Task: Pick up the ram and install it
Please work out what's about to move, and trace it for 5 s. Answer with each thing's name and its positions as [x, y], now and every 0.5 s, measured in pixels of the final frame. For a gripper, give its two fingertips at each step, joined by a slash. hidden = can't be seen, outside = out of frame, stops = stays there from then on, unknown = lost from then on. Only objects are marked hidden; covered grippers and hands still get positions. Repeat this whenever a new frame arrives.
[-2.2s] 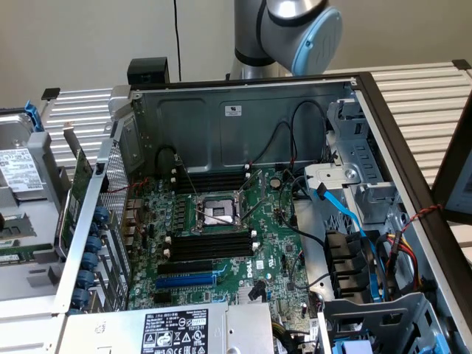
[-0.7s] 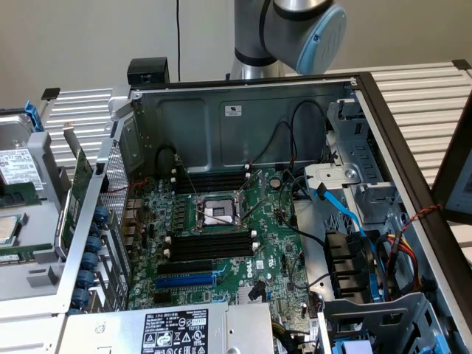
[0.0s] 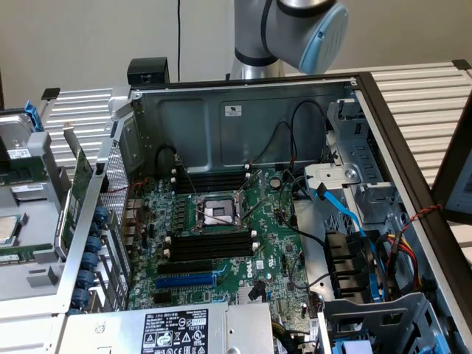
green RAM stick: [21, 172] [27, 156] [34, 145] [43, 143] [54, 141] [74, 140] [94, 139] [114, 137] [134, 135] [154, 133] [170, 133]
black two-finger gripper: [2, 172]/[4, 168] [13, 157]/[14, 153] [27, 147]/[28, 143] [46, 144]/[47, 140] [67, 141]/[67, 137] [90, 138]/[91, 135] [111, 137]/[112, 133] [132, 135]/[133, 132] [153, 133]/[153, 130] [172, 132]/[173, 128] [188, 132]/[188, 128]

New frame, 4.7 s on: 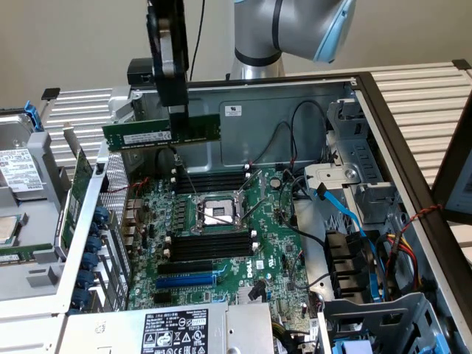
green RAM stick: [162, 133] [176, 134] [187, 132] [194, 126] [201, 120] [205, 118] [206, 118] [207, 120] [208, 125] [208, 130] [208, 135]
black two-finger gripper: [180, 131]/[181, 128] [193, 132]/[194, 129] [203, 130]/[204, 127] [210, 124]/[211, 121] [217, 119]/[217, 115] [221, 117]/[221, 113] [222, 118]/[222, 114] [223, 120]/[223, 116] [223, 125]/[223, 121] [224, 130]/[224, 126] [224, 135]/[224, 131]

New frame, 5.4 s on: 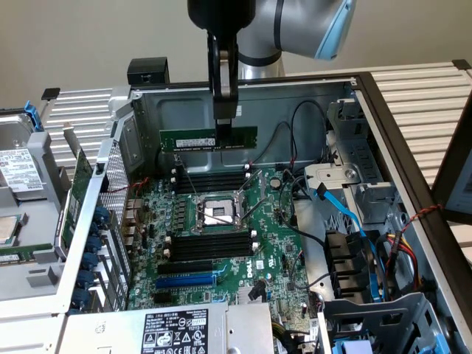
green RAM stick: [209, 139] [209, 145] [209, 151] [209, 157] [210, 162] [210, 166] [210, 179] [210, 192] [210, 196] [210, 199] [211, 203]
black two-finger gripper: [224, 139]/[224, 135] [224, 144]/[224, 141] [224, 150]/[224, 147] [225, 156]/[225, 153] [225, 161]/[225, 157] [225, 166]/[225, 162] [224, 178]/[224, 175] [224, 191]/[224, 188] [223, 195]/[223, 192] [223, 198]/[223, 194] [223, 202]/[223, 198]

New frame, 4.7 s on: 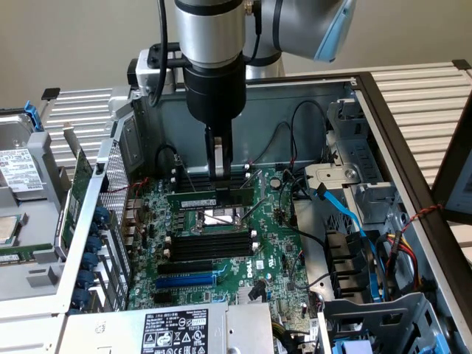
green RAM stick: [210, 200] [211, 205] [211, 209] [211, 212] [211, 214] [210, 216] [210, 219] [210, 221] stops
black two-finger gripper: [223, 199]/[223, 195] [223, 204]/[223, 200] [223, 208]/[223, 204] [223, 211]/[223, 207] [222, 213]/[222, 209] [222, 215]/[222, 211] [222, 217]/[222, 214] [222, 220]/[222, 216] stops

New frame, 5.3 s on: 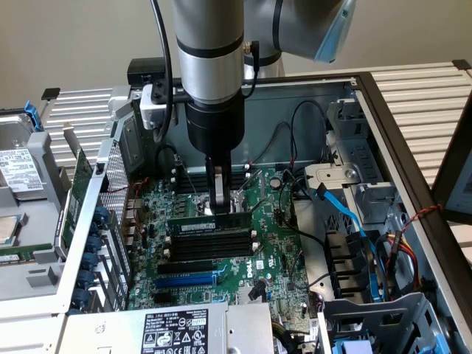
green RAM stick: [209, 224] [209, 225] [209, 227] [209, 228] [209, 229] [210, 230] [210, 230] stops
black two-finger gripper: [222, 223]/[222, 219] [222, 223]/[222, 220] [222, 225]/[222, 221] [222, 227]/[222, 223] [222, 229]/[222, 225] [222, 229]/[222, 225] [223, 230]/[223, 226] stops

